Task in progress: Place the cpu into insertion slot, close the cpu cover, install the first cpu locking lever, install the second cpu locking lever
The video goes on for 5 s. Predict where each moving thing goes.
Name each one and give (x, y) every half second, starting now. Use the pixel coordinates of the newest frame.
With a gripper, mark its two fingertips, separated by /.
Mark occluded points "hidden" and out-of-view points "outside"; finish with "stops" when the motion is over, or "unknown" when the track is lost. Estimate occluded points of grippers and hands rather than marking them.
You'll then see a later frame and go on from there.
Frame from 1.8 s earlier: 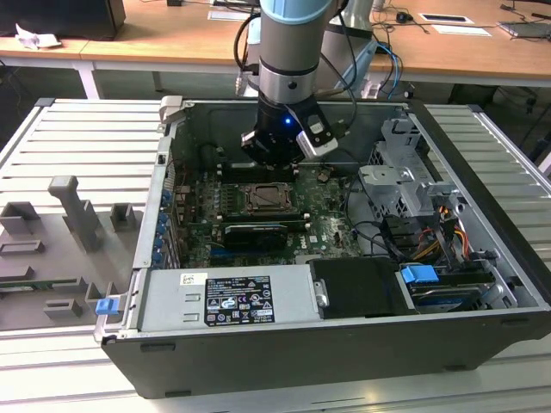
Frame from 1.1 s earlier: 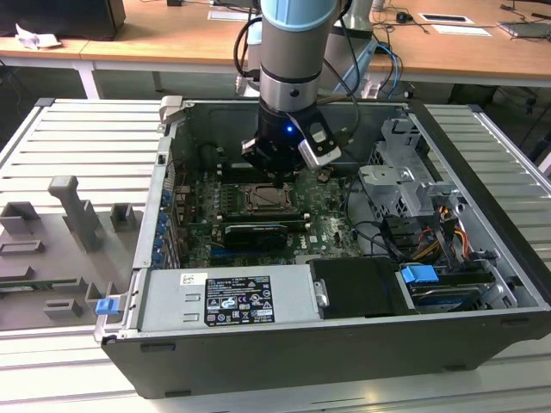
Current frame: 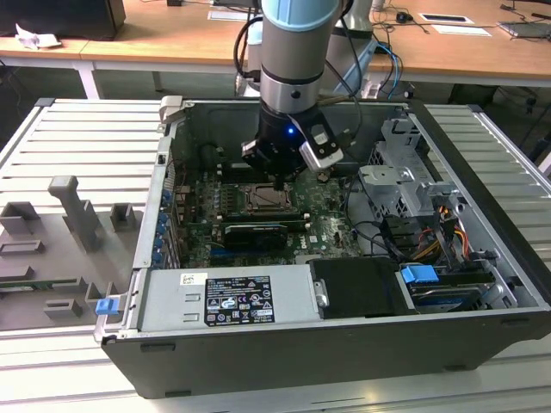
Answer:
metal CPU locking lever: (285, 199) (285, 199) (284, 199) (283, 200) (282, 200) (279, 201) (276, 204) (273, 206) (269, 208) stops
gripper: (279, 191)/(278, 191) (280, 197)/(279, 197) (280, 199)/(279, 199) (280, 202)/(280, 202) (281, 207)/(280, 208) (274, 205)/(274, 205) (263, 208)/(262, 208) (260, 212)/(259, 212) (254, 214)/(253, 214) (252, 215)/(252, 215) (249, 214)/(249, 214)

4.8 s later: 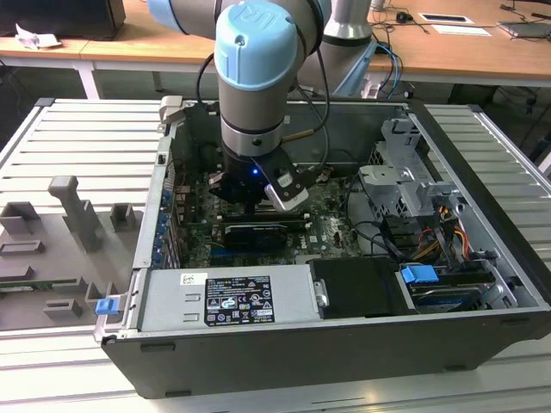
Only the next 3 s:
gripper: (249, 214)/(249, 214) (248, 214)/(248, 214) (245, 215)/(245, 215) (245, 213)/(244, 213) (244, 213)/(244, 213) (244, 211)/(243, 211) (244, 203)/(243, 203)

